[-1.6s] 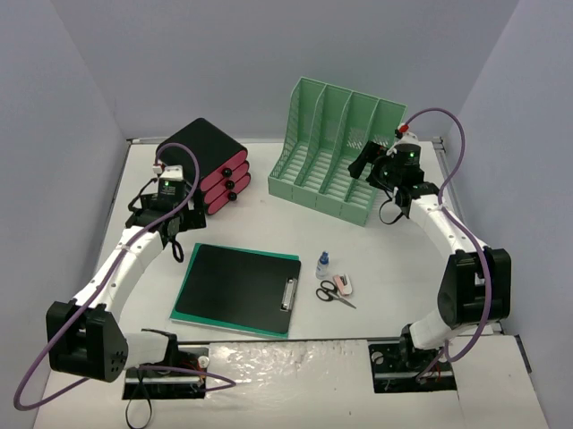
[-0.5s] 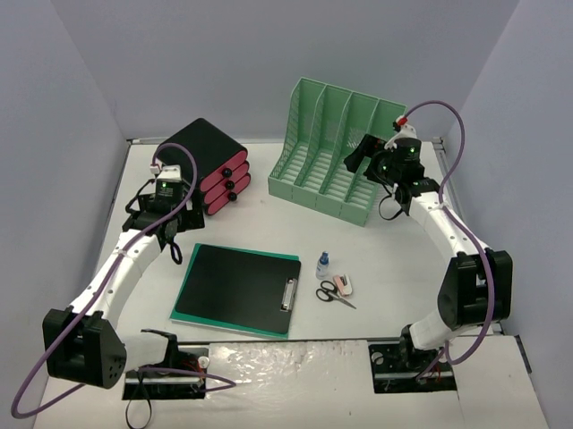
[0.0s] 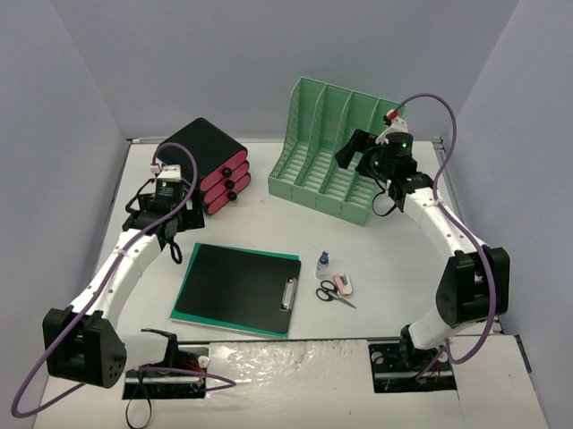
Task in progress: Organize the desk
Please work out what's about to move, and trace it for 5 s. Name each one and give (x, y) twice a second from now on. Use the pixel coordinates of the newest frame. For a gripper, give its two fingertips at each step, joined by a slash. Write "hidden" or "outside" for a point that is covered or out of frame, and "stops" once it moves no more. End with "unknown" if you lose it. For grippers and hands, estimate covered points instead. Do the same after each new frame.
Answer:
left gripper: (144, 196)/(199, 194) (145, 197)/(199, 195) (146, 198)/(200, 196) (144, 175)/(199, 175) (145, 159)/(200, 159) (147, 147)/(200, 147) (149, 143)/(200, 141) stops
right gripper: (339, 164)/(362, 173) (316, 164)/(339, 172) (293, 165)/(316, 171) (264, 179)/(288, 179) (249, 183)/(273, 180) (240, 186)/(262, 180) (232, 186)/(254, 179) (228, 186)/(246, 177) (225, 184)/(238, 174) (223, 175)/(230, 170) (224, 176)/(230, 171)

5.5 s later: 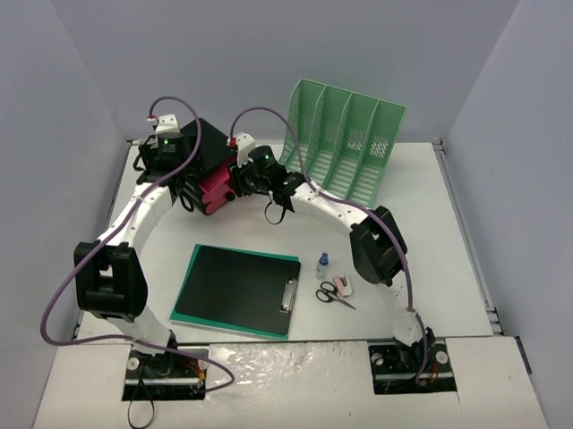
pink drawer with black knob: (214, 163) (223, 170) (227, 174) stops
right gripper: (231, 183)/(237, 178) (241, 191)/(247, 186) (245, 197)/(254, 190) (248, 201)/(268, 192) (254, 197)/(277, 190) (290, 213)/(337, 201) (298, 249)/(348, 242) (302, 258)/(351, 256) (301, 265)/(348, 265) (300, 263)/(342, 264) (301, 259)/(337, 260)

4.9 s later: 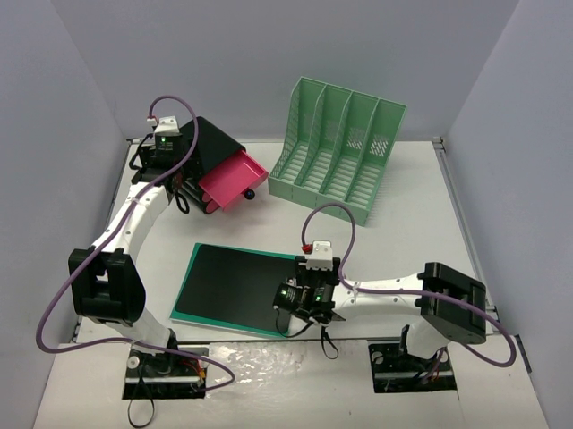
small clear bottle with blue cap: hidden hidden hidden hidden hidden (265, 190) (245, 175) (228, 165) (228, 183) (231, 186) (238, 193)
right gripper: (300, 260)/(337, 261) (311, 254)/(336, 256) (316, 255)/(331, 256) (308, 242)/(321, 243) (294, 215)/(307, 217) (264, 173)/(275, 176) (246, 160)/(256, 164) (230, 151)/(239, 156) (230, 167)/(239, 173) (232, 171)/(242, 176) (229, 173)/(253, 180)

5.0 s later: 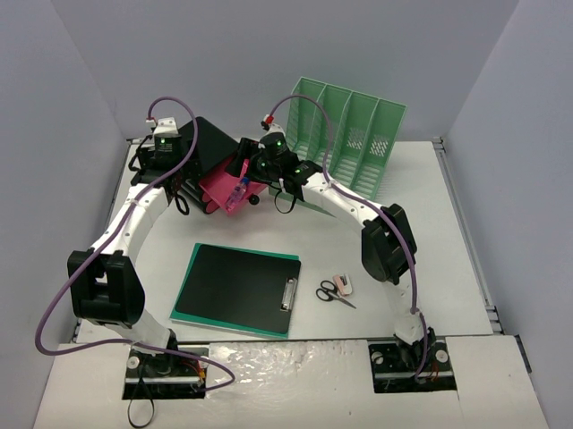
black drawer cabinet: (201, 164) (201, 164) (201, 164) (201, 164) (201, 164) (201, 163) (199, 161) (193, 155) stops
pink drawer with black knob: (231, 179) (232, 180) (233, 181) (233, 181) (233, 181) (232, 181) (228, 177) (221, 171) stops
left gripper: (141, 149)/(194, 147) (141, 150)/(194, 148) (141, 150)/(194, 148) (141, 150)/(194, 148) (141, 150)/(194, 148) (141, 150)/(194, 148) (142, 150)/(195, 148) (144, 153)/(197, 151) (143, 147)/(196, 146) (138, 128)/(191, 127) (148, 126)/(198, 124)
right gripper: (228, 173)/(252, 180) (239, 176)/(262, 181) (249, 183)/(274, 183) (261, 203)/(298, 190) (251, 208)/(285, 196) (243, 204)/(278, 192) (237, 193)/(272, 181) (228, 183)/(264, 170) (226, 179)/(264, 166) (230, 181)/(267, 169) (231, 181)/(269, 168)

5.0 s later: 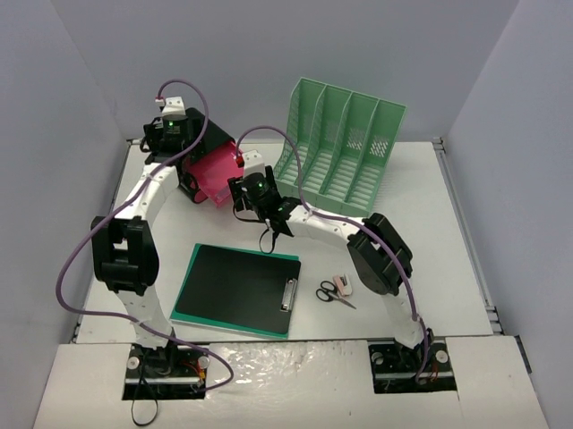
black drawer cabinet: (192, 155) (192, 155) (188, 149) (187, 149) (187, 149) (187, 149) (187, 149) (187, 149) (187, 149) (186, 147) (183, 145)
pink drawer with black knob: (219, 170) (219, 168) (215, 163) (213, 161) (214, 163) (215, 164) (215, 164) (215, 164) (215, 164) (212, 162) (207, 156)
small clear bottle with blue cap: (231, 187) (231, 185) (227, 180) (224, 177) (225, 179) (227, 181) (227, 181) (227, 181) (227, 181) (224, 178) (220, 170)
right gripper: (231, 181)/(269, 168) (231, 176)/(269, 163) (227, 170)/(265, 157) (224, 161)/(264, 149) (229, 165)/(269, 153) (232, 165)/(273, 153) (233, 167)/(272, 154) (233, 174)/(270, 160) (228, 180)/(264, 167) (223, 176)/(259, 162) (219, 167)/(256, 152)

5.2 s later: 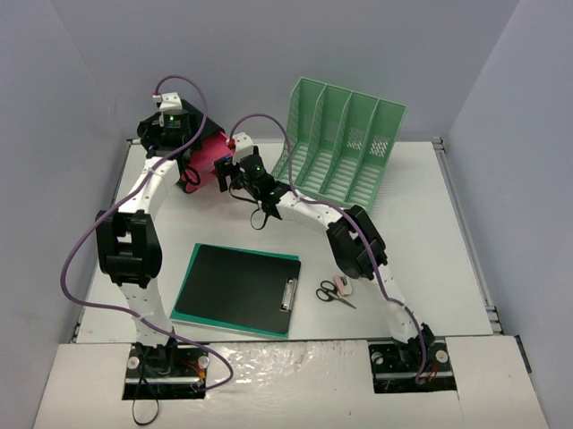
pink drawer with black knob: (205, 155) (198, 148) (192, 144) (189, 140) stops
left gripper: (144, 122)/(195, 121) (146, 121)/(197, 120) (148, 121)/(198, 120) (149, 122)/(199, 121) (149, 122)/(200, 121) (149, 123)/(200, 122) (149, 123)/(200, 122) (149, 123)/(199, 122) (147, 123)/(197, 119) (140, 118)/(188, 108) (138, 118)/(185, 105)
right gripper: (218, 164)/(255, 148) (215, 162)/(253, 150) (213, 159)/(252, 150) (210, 156)/(252, 147) (209, 154)/(252, 146) (209, 154)/(252, 146) (208, 152)/(250, 143) (208, 151)/(249, 140) (214, 158)/(255, 146) (218, 156)/(261, 144) (218, 164)/(260, 150)

